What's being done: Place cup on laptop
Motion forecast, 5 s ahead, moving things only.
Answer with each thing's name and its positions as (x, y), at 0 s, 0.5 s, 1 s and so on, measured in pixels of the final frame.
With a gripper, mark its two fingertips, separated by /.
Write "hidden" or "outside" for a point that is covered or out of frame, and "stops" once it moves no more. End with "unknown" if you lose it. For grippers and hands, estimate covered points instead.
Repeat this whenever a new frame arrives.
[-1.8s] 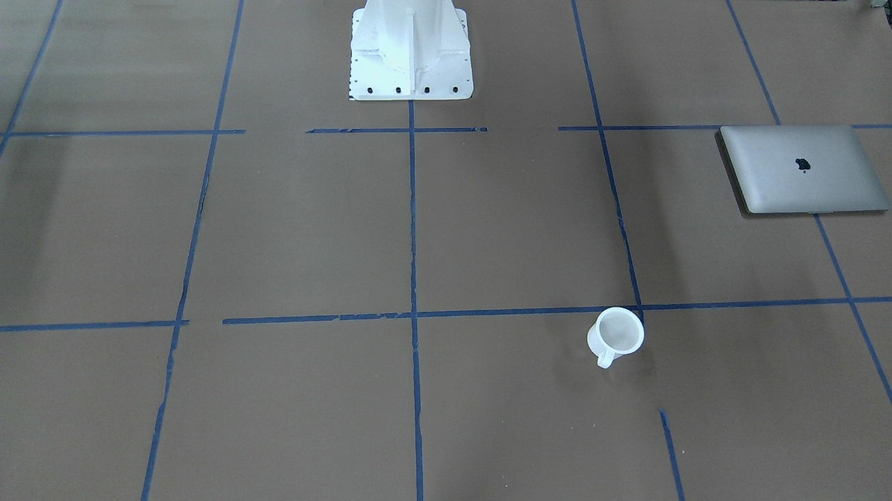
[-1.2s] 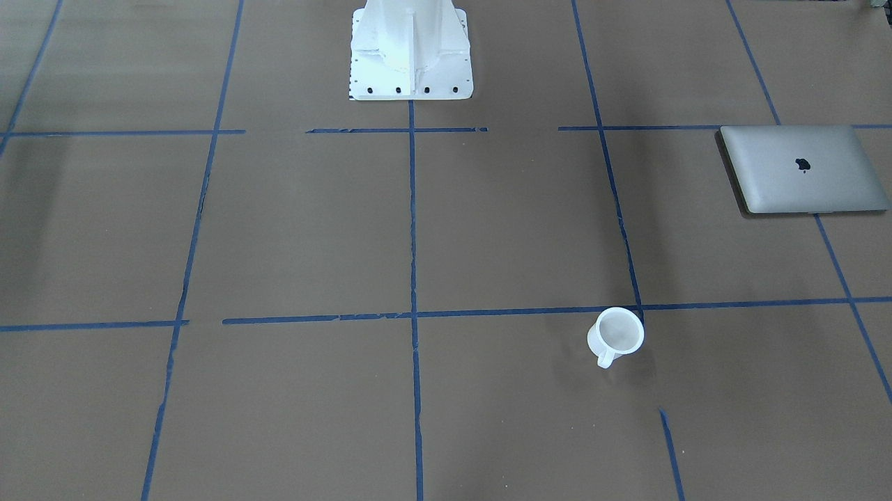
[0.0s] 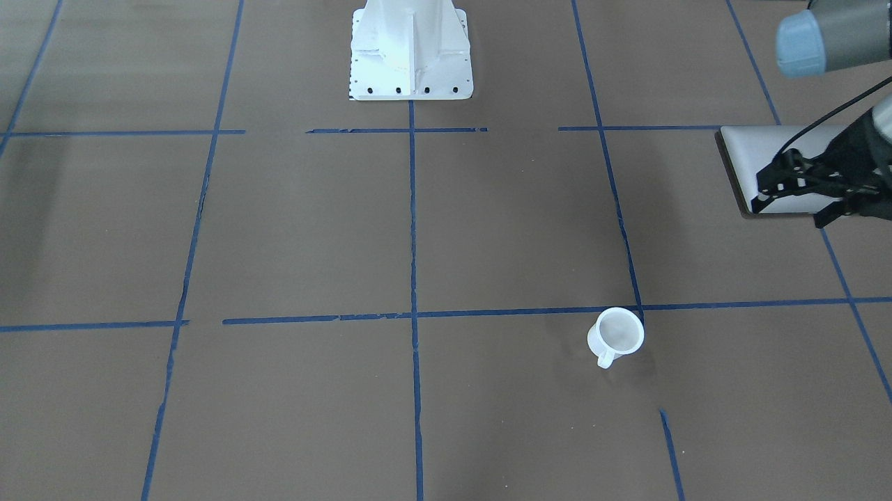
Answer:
white cup: (615, 335) (615, 335) (615, 335) (615, 335) (615, 335) (615, 335) (615, 335) (616, 333) (617, 332) (667, 294) (735, 242)
robot's left gripper: (814, 224)/(755, 210) (729, 266)/(670, 255) (692, 328)/(633, 321) (650, 358)/(595, 353) (643, 363)/(590, 358) (634, 360)/(582, 355) (623, 360)/(583, 356) (614, 361)/(591, 359) (611, 364)/(602, 363) (656, 364)/(646, 363) (743, 307)/(733, 307)

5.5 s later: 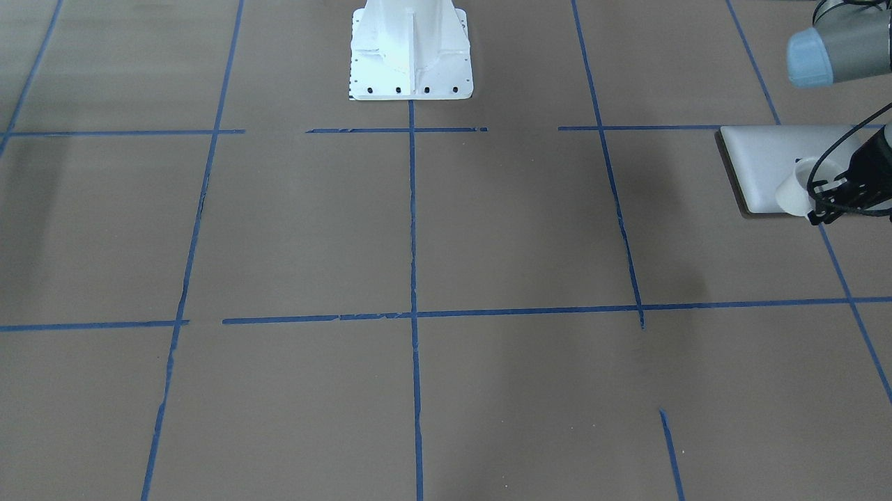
white cup: (806, 188) (835, 151) (841, 153) (840, 156) (837, 157) (830, 158) (825, 159) stops
robot's left gripper: (822, 221)/(813, 222) (852, 178)/(844, 179) (853, 181)/(846, 182) (854, 183)/(847, 184) (852, 185)/(845, 185) (845, 185)/(838, 186) (835, 184)/(827, 185) (847, 182)/(814, 184) (842, 181)/(803, 179) (880, 176)/(836, 171) outside/(888, 155)

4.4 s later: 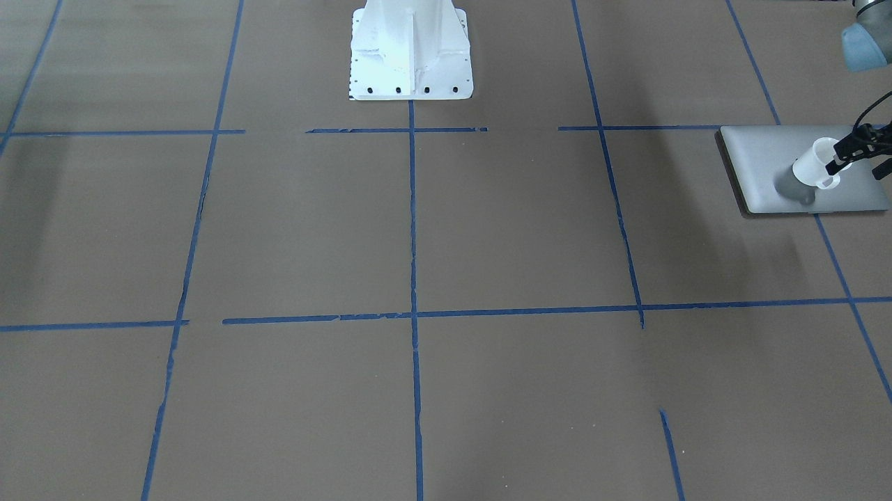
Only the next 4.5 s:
robot's left gripper: (870, 178)/(827, 173) outside/(882, 158) outside outside outside outside outside stops

